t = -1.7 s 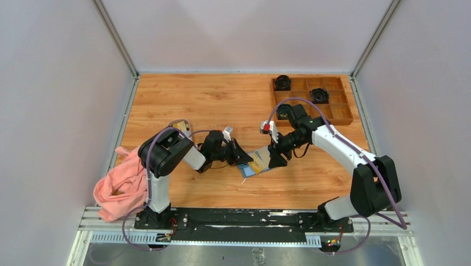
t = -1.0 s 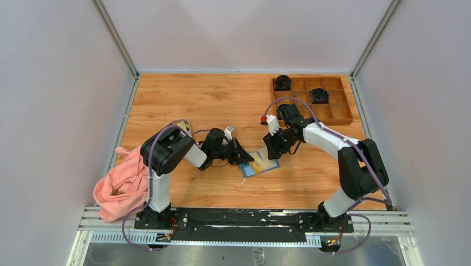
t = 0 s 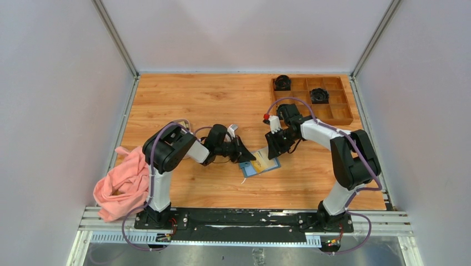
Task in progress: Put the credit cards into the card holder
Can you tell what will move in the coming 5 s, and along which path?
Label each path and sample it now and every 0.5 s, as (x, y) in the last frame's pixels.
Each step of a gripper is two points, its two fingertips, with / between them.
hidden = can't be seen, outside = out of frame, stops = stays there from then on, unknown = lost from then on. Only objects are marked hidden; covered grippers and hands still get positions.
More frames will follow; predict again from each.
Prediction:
robot's right gripper: (269, 158)/(272, 155) (268, 158)/(272, 155) (267, 159)/(273, 154) (265, 153)/(268, 145) (251, 167)/(251, 167) (250, 165)/(250, 165) (252, 165)/(252, 165) (257, 160)/(257, 160) (260, 159)/(260, 159) (262, 161)/(262, 161) (269, 156)/(269, 154)

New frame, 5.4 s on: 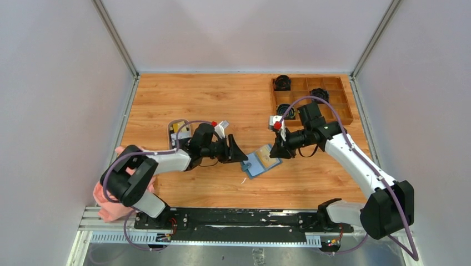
robot's left gripper: (242, 160)/(248, 158) (225, 147)/(233, 150) (192, 132)/(212, 139) (185, 135)/(206, 142) (186, 135)/(207, 142) (183, 134)/(205, 137) (173, 132)/(189, 128) (172, 134)/(184, 132) (173, 139)/(187, 137) (173, 143)/(188, 140) (173, 143)/(188, 140)
robot's right gripper: (270, 156)/(270, 154) (274, 153)/(274, 150) (275, 142)/(277, 129) (273, 154)/(275, 141) stops

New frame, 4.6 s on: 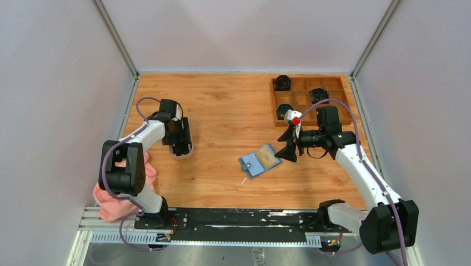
robot's left gripper: (173, 143)/(188, 140) (173, 143)/(188, 140) (176, 144)/(187, 142) (175, 143)/(186, 141) (173, 140)/(184, 137) (170, 134)/(180, 130) (171, 133)/(180, 129) (173, 135)/(181, 131) (174, 137)/(182, 132) (176, 135)/(183, 131) (172, 136)/(180, 130)
robot's right gripper: (275, 155)/(278, 141) (275, 155)/(278, 141) (275, 155)/(278, 141) (275, 155)/(278, 141) (271, 157)/(273, 144) (225, 147)/(225, 139) (191, 133)/(192, 132) (181, 135)/(184, 133) (181, 138)/(184, 136) stops

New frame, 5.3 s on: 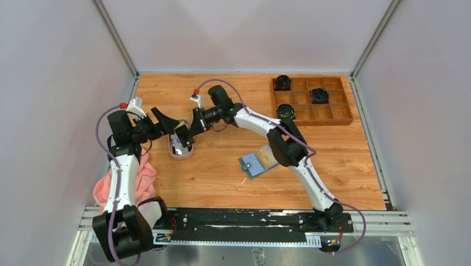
black credit card: (183, 135) (216, 132) (251, 145) (252, 146) (253, 145) (256, 147) (255, 147) (254, 145) (252, 144) (249, 148) (248, 150)
robot's left gripper: (166, 127)/(178, 121) (187, 121)/(197, 121) (235, 144)/(242, 157) (249, 142)/(251, 144) (252, 142)/(252, 142) (256, 143)/(256, 143) (255, 147)/(255, 147) (254, 143)/(255, 147) (254, 144)/(254, 144) (251, 148)/(251, 148) (249, 148)/(249, 148)
robot's right gripper: (188, 137)/(188, 137) (234, 125)/(234, 125) (256, 146)/(256, 146) (256, 147)/(256, 147) (257, 143)/(257, 143) (258, 150)/(255, 142) (256, 155)/(255, 153) (254, 150)/(254, 150) (254, 151)/(254, 148) (257, 155)/(253, 149) (257, 155)/(254, 151)

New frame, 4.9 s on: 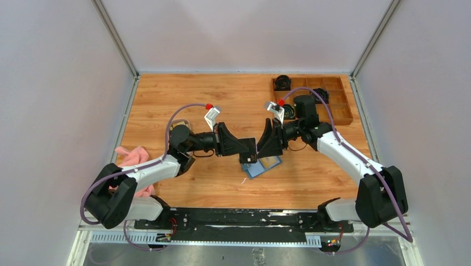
black credit card: (248, 150) (248, 150) (247, 148) (246, 145) (244, 143) (227, 137) (207, 129) (193, 127) (180, 126) (179, 130) (179, 137)
silver credit card: hidden hidden hidden hidden hidden hidden (183, 140) (183, 140) (182, 139) (182, 133) (182, 127)
robot's left gripper: (249, 148)/(249, 148) (248, 148)/(248, 148) (249, 147)/(249, 147) (249, 141)/(249, 141) (246, 140)/(246, 140) (237, 137)/(237, 138) (209, 126)/(209, 126) (192, 120)/(192, 120) (184, 123)/(184, 123) (182, 127)/(182, 126) (180, 129)/(181, 128)
robot's right gripper: (257, 156)/(254, 151) (257, 155)/(254, 151) (256, 154)/(254, 151) (253, 151)/(252, 148) (251, 148)/(251, 148) (243, 144)/(243, 144) (212, 134)/(212, 134) (195, 129)/(195, 129) (187, 131)/(187, 131) stops

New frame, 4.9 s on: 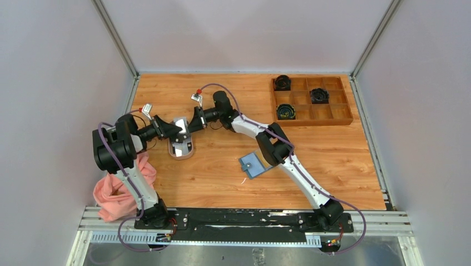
black credit card: (178, 134) (181, 145) stops
silver credit card: (182, 127) (183, 124) (186, 119) (211, 132) (246, 155) (264, 172) (260, 172) (258, 171) (259, 171) (263, 171) (264, 171)
robot's left gripper: (181, 129)/(181, 128) (180, 130)/(180, 129) (176, 125)/(178, 122) (171, 112)/(180, 113) (203, 131)/(211, 146) (244, 163)/(251, 184) (250, 163)/(258, 182) (256, 170)/(258, 175) (256, 170)/(256, 170) (261, 169)/(261, 169) (261, 169)/(261, 169)
robot's right gripper: (185, 132)/(185, 132) (187, 131)/(187, 131) (191, 126)/(191, 126) (208, 122)/(208, 122) (256, 154)/(256, 154) (270, 176)/(270, 176) (267, 176)/(267, 176) (265, 177)/(265, 177) (266, 179)/(262, 169) (263, 162)/(262, 158) (262, 160)/(262, 158)

